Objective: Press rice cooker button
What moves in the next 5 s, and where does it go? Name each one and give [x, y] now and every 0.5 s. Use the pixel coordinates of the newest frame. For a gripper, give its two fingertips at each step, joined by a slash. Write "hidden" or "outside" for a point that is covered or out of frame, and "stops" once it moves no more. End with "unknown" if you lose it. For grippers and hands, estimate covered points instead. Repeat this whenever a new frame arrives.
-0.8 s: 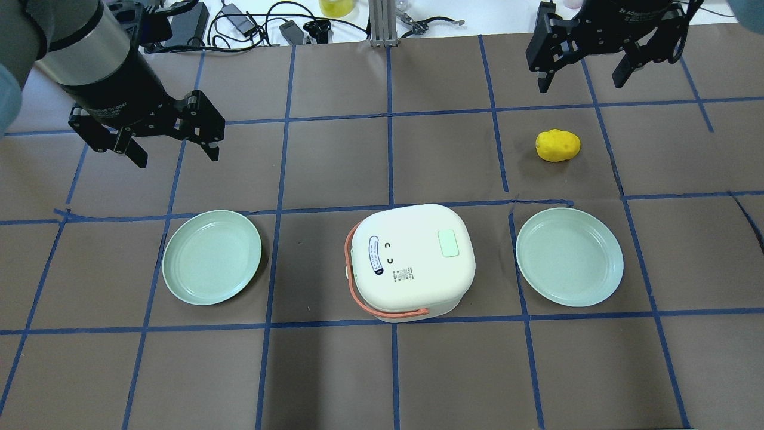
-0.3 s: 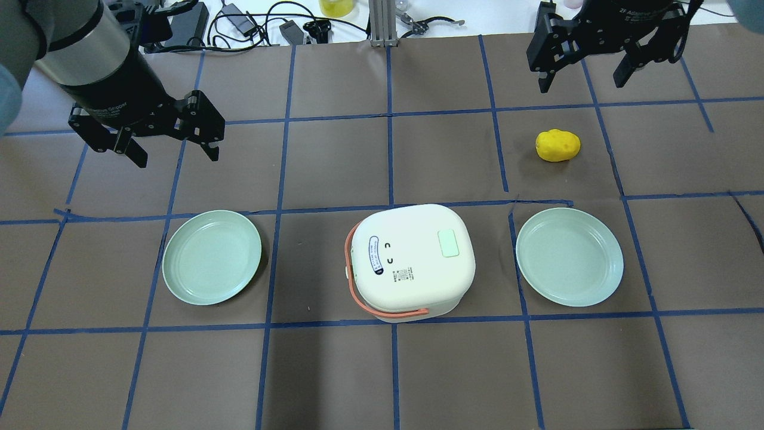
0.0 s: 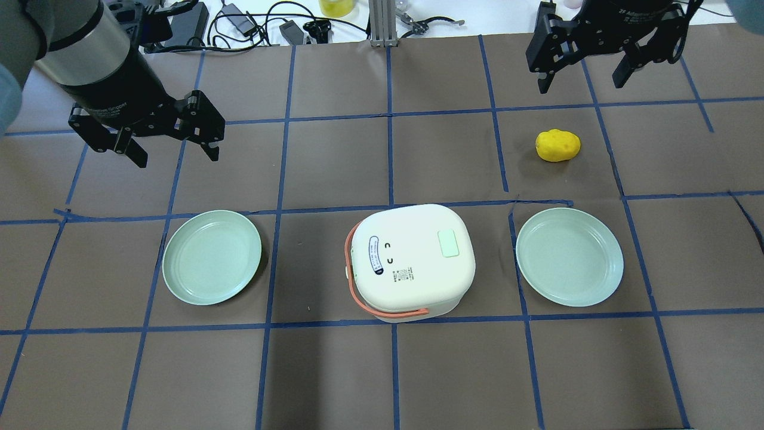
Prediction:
white rice cooker lid: [413, 257] [413, 257] [413, 257] [413, 257] [413, 257] [413, 257] [413, 257] [413, 257] [412, 253] [374, 239] [358, 240]
robot's right gripper: [545, 87]/[614, 82] [544, 88]/[613, 83] [541, 94]/[609, 89] [509, 134]/[539, 133] [465, 206]/[465, 206] [453, 234]/[453, 234] [452, 240]/[452, 240] [453, 240]/[453, 240] [446, 222]/[470, 218] [480, 151]/[543, 144] [539, 95]/[606, 90]

